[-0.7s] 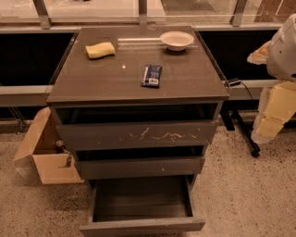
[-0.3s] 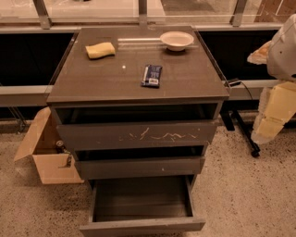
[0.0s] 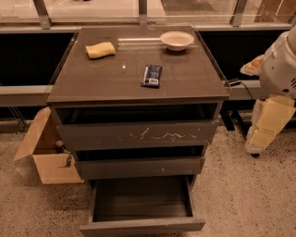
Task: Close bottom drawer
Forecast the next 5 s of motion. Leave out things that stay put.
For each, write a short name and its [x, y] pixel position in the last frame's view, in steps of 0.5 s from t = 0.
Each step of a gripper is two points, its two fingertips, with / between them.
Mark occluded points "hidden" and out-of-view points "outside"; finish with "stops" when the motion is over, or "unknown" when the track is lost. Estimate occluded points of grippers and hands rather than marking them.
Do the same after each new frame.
robot gripper with yellow fingers: [241, 71]/[251, 150] [221, 100]/[234, 174] [208, 115]/[223, 186] [196, 129]/[213, 196] [177, 154]/[198, 217] [169, 171]/[191, 230] [163, 189]/[180, 234] [157, 211]/[169, 235] [157, 226]/[165, 235] [156, 235]/[163, 235] [158, 235]/[164, 235]

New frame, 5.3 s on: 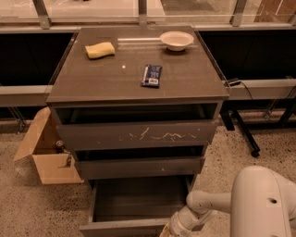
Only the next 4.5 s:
gray wooden drawer: [142, 206] [142, 206] [142, 205] [142, 197] [141, 186] [141, 182] [141, 181] [141, 180] stops
robot gripper with yellow fingers: [160, 235]/[166, 235] [165, 233]/[170, 235] [167, 230]/[171, 235] [170, 217]/[175, 235] [173, 203]/[180, 235] [175, 203]/[181, 231] [179, 197]/[185, 228] [183, 191]/[189, 226] [186, 187]/[191, 224] [188, 187]/[193, 223]

